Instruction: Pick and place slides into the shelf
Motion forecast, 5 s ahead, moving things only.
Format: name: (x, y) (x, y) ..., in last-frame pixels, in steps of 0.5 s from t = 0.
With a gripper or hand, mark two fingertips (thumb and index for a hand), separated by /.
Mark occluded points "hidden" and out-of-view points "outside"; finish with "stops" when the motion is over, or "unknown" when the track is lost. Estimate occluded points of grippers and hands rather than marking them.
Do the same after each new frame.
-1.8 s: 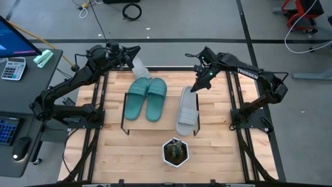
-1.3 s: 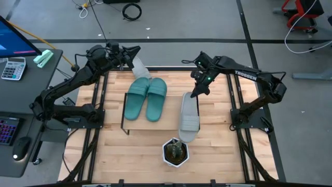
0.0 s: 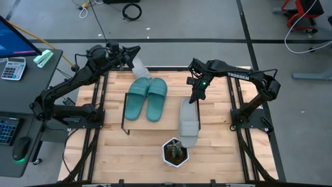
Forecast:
hand on the left: outside outside outside outside outside outside outside (126, 174)/(117, 171) (123, 173)/(114, 170) (122, 172)/(112, 165) (120, 170)/(111, 160)
robot's left gripper: (140, 47)/(140, 47) (140, 47)/(140, 47) (140, 47)/(140, 48) (140, 47)/(140, 48) (140, 47)/(140, 48) (136, 44)/(137, 44) (133, 42)/(135, 42) (137, 50)/(141, 50) (131, 49)/(136, 49) (131, 54)/(136, 55) (135, 53)/(140, 55)
robot's right gripper: (189, 103)/(189, 102) (190, 103)/(190, 100) (190, 103)/(190, 100) (190, 103)/(190, 98) (190, 102)/(190, 97) (185, 85)/(185, 78) (185, 75)/(186, 69) (185, 75)/(186, 69) (184, 75)/(186, 69) (184, 75)/(186, 69) (182, 72)/(185, 64)

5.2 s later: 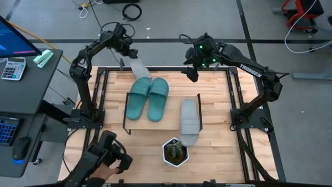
light grey slide sandal: (141, 72) (141, 72) (141, 72) (143, 68) (147, 55) (155, 50) (163, 70) (166, 94) (166, 102) (166, 109) (167, 112)
hand on the left: (119, 169)/(109, 158) (118, 165)/(108, 155) (118, 163)/(109, 154) (116, 157)/(108, 149) (115, 152)/(106, 143) (120, 163)/(111, 153) (130, 179)/(120, 167) outside outside outside outside
robot's left gripper: (133, 56)/(138, 58) (130, 59)/(135, 60) (132, 62)/(136, 63) (134, 60)/(135, 60) (136, 38)/(137, 39) (144, 30)/(144, 30) (161, 49)/(161, 50) (167, 72)/(167, 72) (169, 80)/(169, 81) (169, 87)/(169, 87) (170, 90)/(170, 91)
robot's right gripper: (181, 72)/(184, 64) (181, 72)/(184, 64) (181, 72)/(184, 65) (181, 72)/(184, 65) (182, 71)/(184, 64) (188, 70)/(191, 63) (194, 65)/(197, 59) stops

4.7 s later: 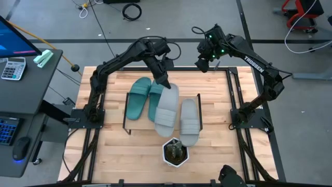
light grey slide sandal: (167, 111) (167, 113) (167, 115) (167, 116) (168, 118) (168, 119) stops
robot's left gripper: (169, 88)/(170, 89) (170, 91)/(170, 92) (170, 92)/(170, 92) (171, 94)/(172, 94) (172, 95)/(172, 96) (173, 97)/(173, 98) (173, 98)/(173, 99) (174, 98)/(174, 98) (174, 99)/(174, 99) (174, 98)/(174, 99) (173, 96)/(175, 98)

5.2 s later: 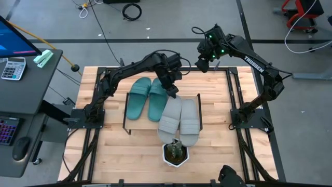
robot's left gripper: (173, 95)/(175, 98) (174, 92)/(177, 95) (171, 85)/(172, 88) (166, 75)/(166, 76) (157, 66)/(157, 66) (149, 68)/(149, 68) (146, 77)/(146, 77) (147, 87)/(147, 87) stops
robot's right gripper: (195, 65)/(198, 59) (195, 65)/(198, 59) (192, 70)/(193, 66) (187, 86)/(187, 85) (177, 97)/(177, 97) (174, 106)/(174, 106) (173, 103)/(173, 103) (174, 103)/(174, 103) (175, 104)/(175, 104) (173, 104)/(173, 103) (170, 97)/(170, 95)

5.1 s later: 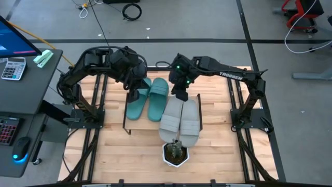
robot's left gripper: (148, 88)/(148, 88) (160, 92)/(160, 92) (158, 94)/(158, 94) (149, 89)/(149, 90) (136, 90)/(136, 90) (124, 89)/(124, 89) (122, 92)/(122, 92) (121, 94)/(121, 94) (122, 95)/(122, 95) (117, 95)/(117, 95) (121, 103)/(121, 104)
robot's right gripper: (171, 95)/(171, 93) (178, 88)/(178, 87) (184, 90)/(184, 90) (193, 91)/(193, 91) (189, 95)/(189, 95) (185, 97)/(185, 97) stops

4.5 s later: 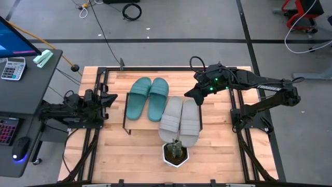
robot's left gripper: (117, 95)/(117, 95) (121, 103)/(121, 104) (127, 106)/(126, 106) stops
robot's right gripper: (185, 95)/(185, 95) (185, 95)/(185, 95) (185, 95)/(185, 95) (185, 95)/(185, 95) (185, 95)/(185, 95) (195, 91)/(195, 91) (207, 93)/(207, 93) (219, 97)/(219, 97) (220, 102)/(220, 102) (211, 106)/(211, 106) (206, 110)/(206, 110)

